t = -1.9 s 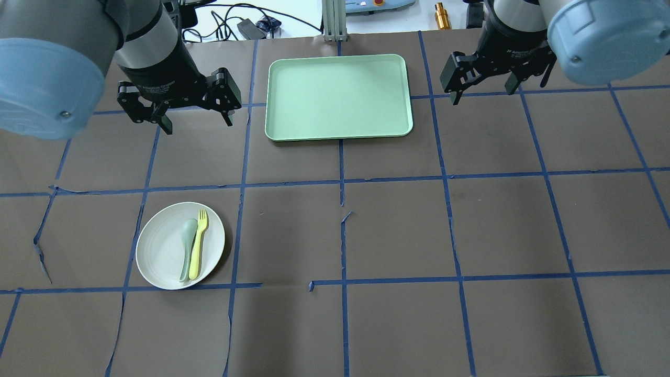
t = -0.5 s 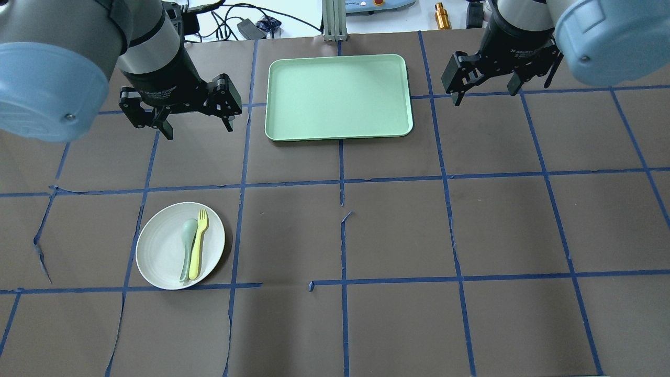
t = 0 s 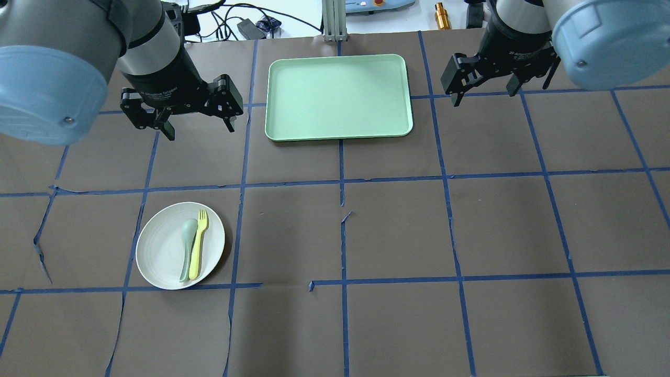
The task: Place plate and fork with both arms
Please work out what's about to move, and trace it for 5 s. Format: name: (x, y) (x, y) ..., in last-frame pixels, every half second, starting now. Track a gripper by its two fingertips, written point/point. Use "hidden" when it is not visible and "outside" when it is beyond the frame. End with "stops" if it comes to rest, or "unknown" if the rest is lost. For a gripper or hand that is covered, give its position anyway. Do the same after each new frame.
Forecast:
white round plate: (180, 245) (180, 245) (180, 245) (180, 245) (180, 245) (180, 245) (180, 245) (180, 245) (183, 241) (209, 206) (234, 165)
yellow plastic fork: (198, 244) (198, 244) (198, 244) (198, 244) (198, 244) (198, 244) (198, 244) (198, 243) (200, 239) (226, 206) (251, 165)
pale green spoon: (187, 247) (187, 247) (187, 247) (187, 247) (187, 247) (187, 247) (187, 247) (188, 247) (189, 243) (214, 209) (239, 169)
robot's left gripper: (175, 135)/(230, 127) (175, 135)/(229, 127) (172, 136)/(225, 129) (154, 160)/(203, 153) (130, 204)/(171, 200) (130, 239)/(161, 235) (133, 248)/(157, 244) (136, 251)/(150, 248) (143, 246)/(145, 245) (167, 212)/(169, 212) (193, 170)/(194, 170)

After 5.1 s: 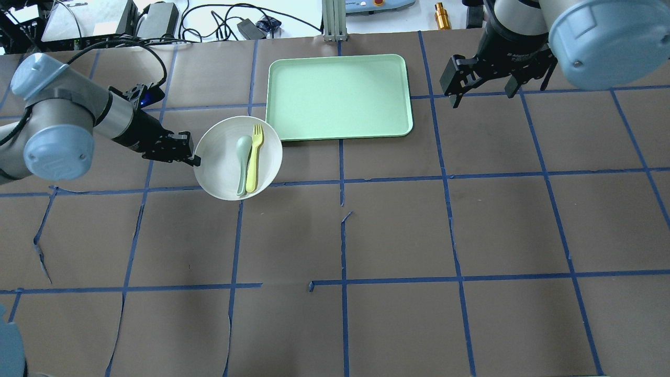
white round plate: (238, 158) (263, 120) (295, 97) (325, 85) (336, 86) stops
yellow plastic fork: (254, 158) (280, 121) (309, 99) (337, 87) (348, 87) stops
pale green spoon: (243, 162) (268, 125) (298, 103) (326, 90) (336, 91) stops
robot's left gripper: (197, 163)/(198, 162) (226, 120)/(227, 120) (255, 93)/(256, 93) (285, 86)/(286, 85) (298, 87)/(300, 87) (282, 83)/(304, 77) (230, 83)/(267, 76) (187, 106)/(235, 96) (171, 134)/(224, 122) stops
robot's right gripper: (455, 103)/(506, 94) (455, 103)/(505, 95) (455, 103)/(506, 94) (455, 103)/(505, 95) (454, 103)/(505, 95) (454, 104)/(504, 95) (454, 104)/(504, 96) (454, 104)/(505, 96) (454, 104)/(504, 96) (454, 104)/(505, 95) (441, 98)/(489, 88)

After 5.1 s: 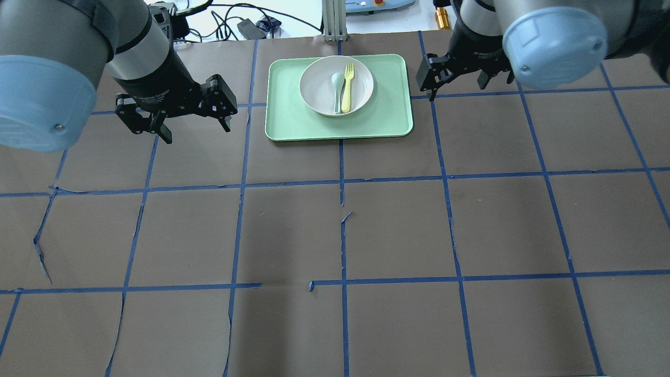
robot's left gripper: (173, 139)/(226, 127) (174, 141)/(226, 130) (178, 152)/(230, 141) stops
robot's right gripper: (432, 96)/(479, 86) (365, 79)/(403, 73) (344, 80)/(375, 77) (339, 91)/(363, 90) (340, 93)/(360, 91) (342, 95)/(357, 94) (344, 98)/(356, 97) (348, 98)/(353, 97) (356, 88)/(362, 87) (355, 91)/(361, 91) (349, 94)/(358, 93)

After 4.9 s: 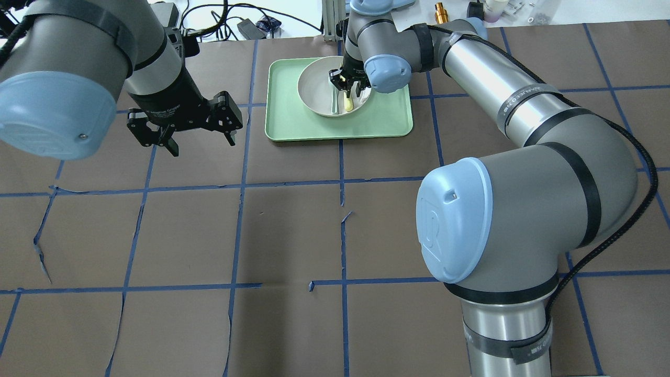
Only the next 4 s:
yellow plastic fork: (348, 87) (348, 87) (348, 87) (351, 82) (360, 78) (376, 78) (382, 90) stops
robot's right gripper: (350, 94)/(358, 93) (344, 94)/(361, 92) (343, 96)/(360, 95) (351, 96)/(354, 96) (358, 86)/(362, 86) (378, 91)/(382, 91) (385, 104)/(390, 103) (382, 94)/(407, 92) (410, 81)/(451, 76)

